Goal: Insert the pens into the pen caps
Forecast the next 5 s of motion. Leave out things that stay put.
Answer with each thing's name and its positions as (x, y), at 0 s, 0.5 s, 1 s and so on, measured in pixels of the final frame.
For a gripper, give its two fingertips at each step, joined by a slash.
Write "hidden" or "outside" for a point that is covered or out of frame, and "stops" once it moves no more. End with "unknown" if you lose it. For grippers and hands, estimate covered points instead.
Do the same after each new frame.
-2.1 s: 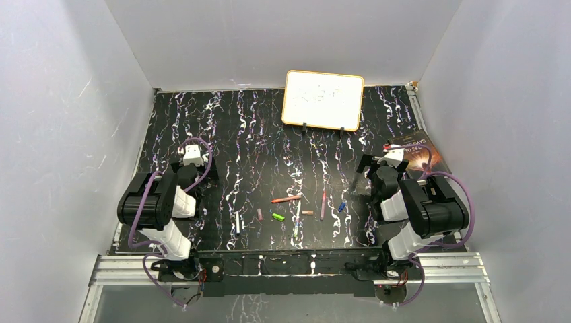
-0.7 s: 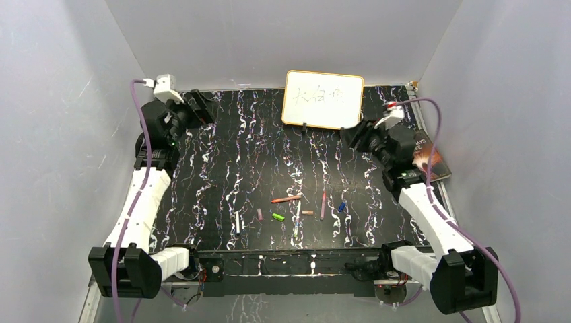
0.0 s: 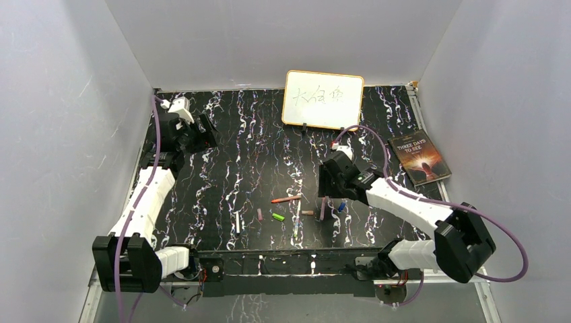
pink pen: (323, 205) (323, 205) (324, 205) (319, 195) (309, 178) (298, 159) (290, 143) (262, 131) (229, 128) (220, 132) (216, 136)
robot's left gripper: (201, 139)/(220, 134) (201, 140)/(220, 135) (201, 141)/(220, 136) (205, 143)/(223, 138) (274, 155)/(281, 158) (294, 159)/(296, 164) (299, 160)/(299, 161) (248, 130)/(249, 130) (221, 149)/(222, 149) (217, 153)/(218, 152) (216, 154)/(218, 153)
robot's right gripper: (320, 191)/(334, 192) (321, 200)/(333, 200) (322, 201)/(327, 201) (319, 195)/(321, 195) (296, 152)/(297, 152) (292, 148)/(293, 147) (292, 147)/(293, 147) (288, 161)/(299, 157) (259, 205)/(272, 198) (257, 215)/(267, 209) (256, 215)/(264, 210)

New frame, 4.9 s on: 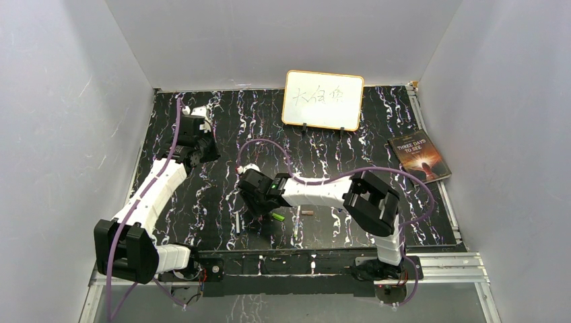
pink pen: (214, 136) (225, 138) (239, 141) (252, 144) (273, 149) (286, 151) (292, 152) (292, 150) (294, 147) (298, 147) (300, 144)
translucent pink cap: (260, 214) (269, 193) (279, 168) (290, 144) (291, 138) (293, 133) (294, 132) (294, 133) (296, 133) (301, 133) (305, 131)
robot's left gripper: (216, 153)/(218, 152) (216, 154)/(218, 154) (218, 154)/(219, 154) (258, 156)/(259, 156) (300, 174)/(300, 175) (297, 167)/(298, 167) (297, 168)/(297, 168) (297, 167)/(297, 168) (298, 161)/(298, 162) (299, 158)/(300, 159) (302, 156)/(303, 157)
robot's right gripper: (254, 214)/(264, 208) (257, 216)/(264, 211) (259, 212)/(261, 211) (289, 141)/(290, 141) (287, 133)/(288, 133) (289, 133)/(290, 132) (293, 132)/(294, 131) (293, 132)/(294, 131) (292, 135)/(293, 134) (296, 135)/(297, 134) (300, 136)/(301, 135)

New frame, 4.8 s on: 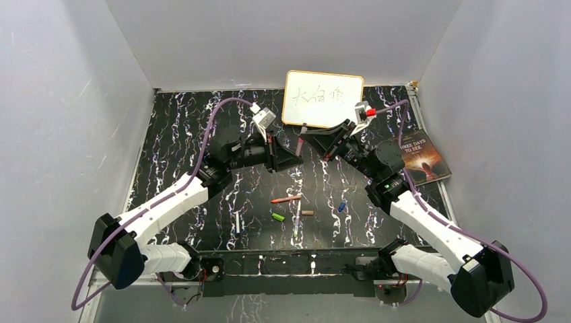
pink pen: (300, 145) (301, 142) (292, 111) (285, 93) (262, 139) (227, 157) (221, 163) (224, 167) stops
translucent pink cap: (303, 132) (308, 129) (294, 97) (286, 79) (263, 143) (227, 167) (221, 174) (223, 178) stops
robot's left gripper: (302, 156)/(302, 157) (302, 151)/(303, 152) (295, 104)/(295, 104) (291, 106)/(292, 106) (261, 157)/(262, 157) (223, 168)/(224, 168) (222, 174)/(224, 174) (221, 177)/(226, 177) (231, 149)/(235, 149) (253, 165)/(258, 164) (238, 142)/(244, 142)
robot's right gripper: (301, 136)/(302, 135) (305, 134)/(306, 133) (290, 185)/(291, 184) (297, 183)/(298, 182) (316, 161)/(318, 161) (310, 166)/(312, 166) (307, 166)/(309, 166) (308, 168)/(309, 167) (298, 178)/(306, 176) (281, 202)/(292, 189) (284, 205)/(292, 191)

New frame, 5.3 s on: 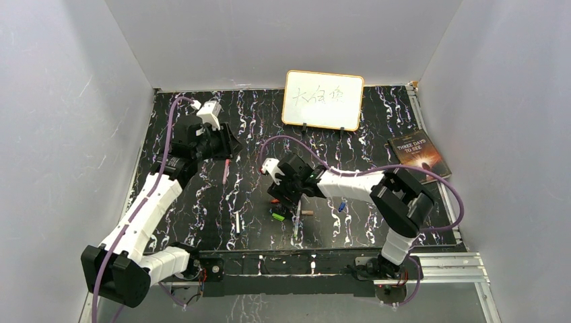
orange pen: (286, 199) (286, 197) (284, 180) (278, 156) (270, 145) (270, 144) (265, 140) (254, 133) (244, 126) stops
white pen with green tip: (297, 219) (293, 234) (288, 252) stops
robot's left gripper: (237, 146)/(244, 146) (236, 147)/(243, 147) (241, 150)/(248, 150) (251, 148)/(256, 149) (268, 150)/(270, 156) (274, 151)/(274, 151) (259, 130)/(260, 130) (249, 136)/(250, 136) stops
robot's right gripper: (282, 203)/(289, 190) (283, 197)/(284, 195) (282, 181)/(284, 179) (277, 146)/(278, 145) (268, 139)/(269, 139) (266, 141)/(267, 141) (300, 147)/(312, 145) (298, 224)/(312, 224) (290, 235)/(300, 234) (286, 237)/(296, 236) (285, 236)/(293, 235)

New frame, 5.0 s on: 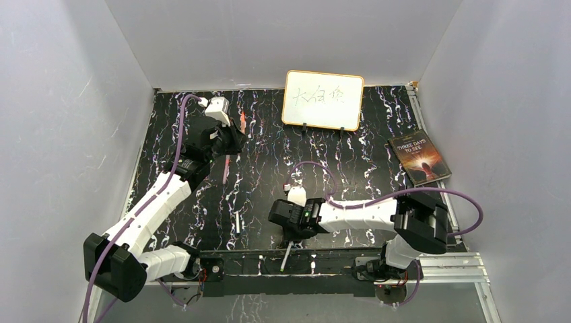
orange pen: (244, 128) (244, 128) (248, 129) (257, 132) (273, 143) (272, 139) (267, 138) stops
translucent brown cap: hidden hidden hidden (309, 213) (309, 213) (309, 213) (309, 213) (309, 213) (308, 211) (306, 204) (304, 189)
white pen with green tip: (287, 252) (287, 252) (293, 241) (294, 218) (294, 209) stops
robot's left gripper: (246, 137)/(247, 136) (245, 138)/(247, 138) (245, 137)/(246, 137) (244, 137)/(246, 137) (259, 140)/(260, 140) (272, 152)/(273, 153) (270, 148)/(271, 148) (267, 148)/(268, 148) stops
robot's right gripper: (287, 237)/(295, 236) (288, 235)/(293, 235) (289, 231)/(291, 231) (293, 201)/(295, 201) (287, 174)/(301, 174) (299, 152)/(314, 150) (291, 144)/(300, 143) (319, 213)/(321, 213) (315, 220)/(317, 220) (309, 212)/(310, 212) (304, 198)/(305, 198)

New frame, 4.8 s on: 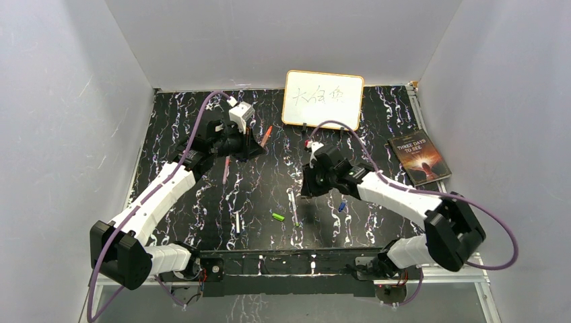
orange pen: (265, 139) (265, 139) (266, 140) (266, 140) (267, 139) (273, 143) (284, 140) stops
translucent brown cap: (304, 197) (303, 184) (298, 183) (297, 181) (300, 178) (296, 143) (289, 121) (290, 119) (287, 117) (287, 118) (288, 122)
robot's left gripper: (264, 150)/(265, 150) (265, 150)/(265, 150) (265, 150)/(266, 151) (265, 150)/(266, 151) (265, 150)/(266, 150) (279, 160)/(280, 160) (291, 152)/(292, 153) stops
robot's right gripper: (301, 193)/(305, 192) (299, 194)/(313, 182) (298, 181)/(309, 171) (301, 174)/(307, 169) (304, 172)/(306, 170) (295, 135)/(297, 135) (289, 120)/(290, 120) (289, 118)/(290, 117) (286, 117)/(287, 116) (286, 118)/(287, 117) (288, 124)/(289, 122)

